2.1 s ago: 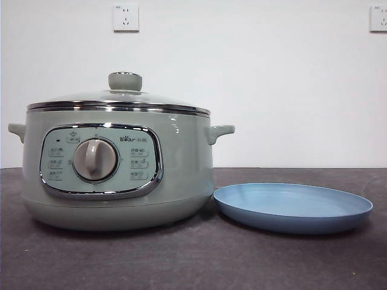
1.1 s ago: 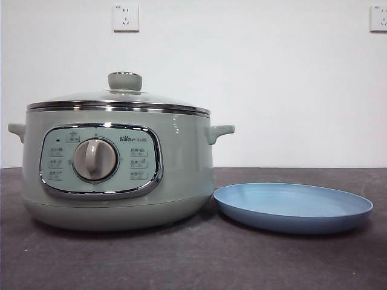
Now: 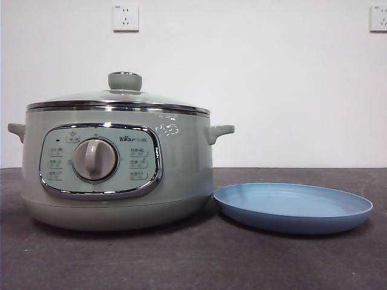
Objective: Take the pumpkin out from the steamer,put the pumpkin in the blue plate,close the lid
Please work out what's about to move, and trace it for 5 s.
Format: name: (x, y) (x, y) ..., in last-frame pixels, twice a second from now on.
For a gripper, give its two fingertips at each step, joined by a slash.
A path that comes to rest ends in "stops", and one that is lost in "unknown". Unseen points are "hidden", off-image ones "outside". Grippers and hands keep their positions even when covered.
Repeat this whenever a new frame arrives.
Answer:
glass steamer lid: (119, 100) (119, 100) (119, 100) (119, 100) (119, 100) (119, 100) (119, 100) (117, 92) (105, 35) (91, 1) hidden
left gripper: outside outside outside outside (98, 49)/(130, 34) (112, 82)/(146, 77) (113, 91)/(148, 90) (115, 81)/(145, 81) (103, 25)/(134, 25) outside outside
right gripper: outside outside outside outside outside outside outside outside outside (201, 11)/(244, 40) (126, 63)/(178, 84)

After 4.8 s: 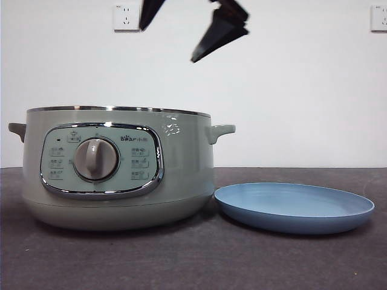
glass steamer lid: hidden hidden hidden hidden hidden hidden hidden hidden (74, 31) (108, 82) (119, 100)
small orange pumpkin: hidden hidden hidden (251, 27) (361, 56) (302, 151) (300, 181) (299, 192) stops
left gripper: outside outside outside outside outside outside outside outside (65, 8)/(98, 8) (107, 67)/(137, 66) (116, 91)/(147, 91)
right gripper: (141, 30)/(193, 61) (101, 119)/(152, 123) (126, 134)/(172, 136) (225, 28)/(279, 24) (334, 61)/(386, 59) (275, 152)/(330, 149) (270, 184)/(331, 181) (277, 113)/(338, 121) (314, 0)/(362, 18) (357, 0)/(383, 8) (357, 0)/(383, 8)

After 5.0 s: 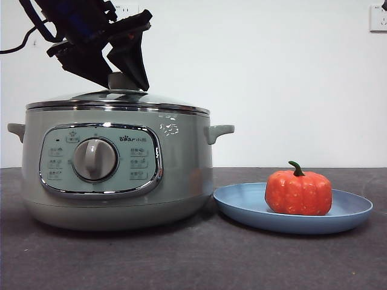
left gripper: (117, 91)/(147, 91) (109, 90)/(149, 90) (79, 22)/(96, 16) outside (28, 4)/(44, 0) outside outside outside outside outside outside

